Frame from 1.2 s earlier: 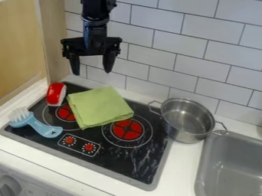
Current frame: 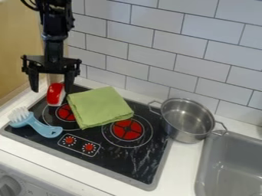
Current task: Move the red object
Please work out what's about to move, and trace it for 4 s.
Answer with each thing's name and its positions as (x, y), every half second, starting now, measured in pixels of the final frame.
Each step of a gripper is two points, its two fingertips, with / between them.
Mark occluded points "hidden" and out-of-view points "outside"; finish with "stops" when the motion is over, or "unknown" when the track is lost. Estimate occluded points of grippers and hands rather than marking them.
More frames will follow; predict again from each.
red and white toy sushi: (56, 95) (56, 95) (54, 95) (59, 88) (81, 86) (115, 110) (122, 124) (124, 132) (126, 137)
black robot gripper: (36, 92)/(67, 94) (41, 98)/(66, 100) (43, 102)/(65, 104) (47, 95)/(70, 97) (69, 93)/(92, 95) (104, 117)/(127, 119) (110, 130)/(134, 132) (112, 138)/(136, 140) (110, 143)/(139, 145)

